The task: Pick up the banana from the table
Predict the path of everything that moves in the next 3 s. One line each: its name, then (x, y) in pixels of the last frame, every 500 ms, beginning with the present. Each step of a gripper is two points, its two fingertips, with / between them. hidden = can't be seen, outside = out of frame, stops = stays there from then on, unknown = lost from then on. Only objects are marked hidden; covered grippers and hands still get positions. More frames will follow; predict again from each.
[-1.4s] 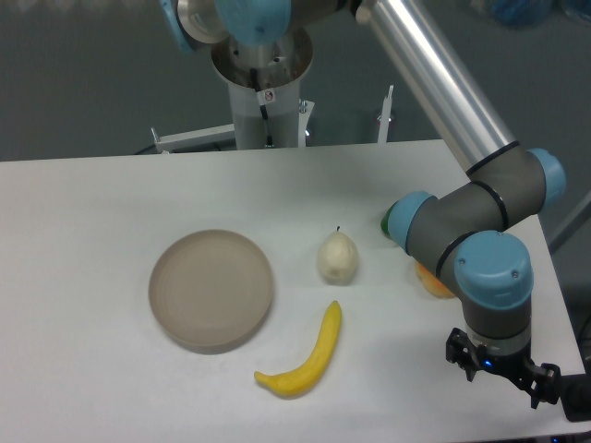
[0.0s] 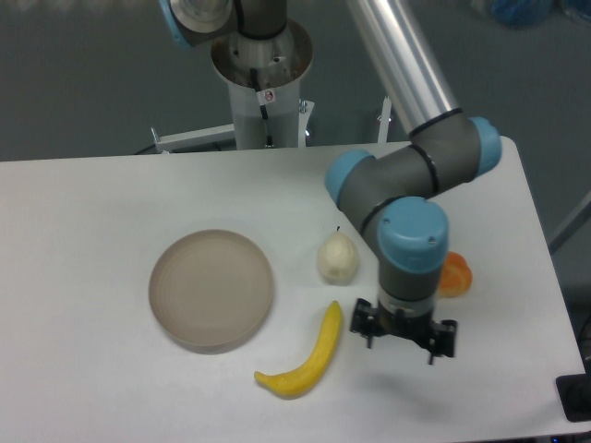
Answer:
yellow banana: (309, 361) (309, 361) (309, 361) (309, 361) (333, 354) (374, 343) (416, 331)
robot gripper: (368, 347)/(431, 363) (337, 347)/(395, 364) (305, 348)/(358, 364) (305, 351)/(340, 362) (333, 345)/(359, 354) (377, 332)/(402, 341) (422, 319)/(446, 328)

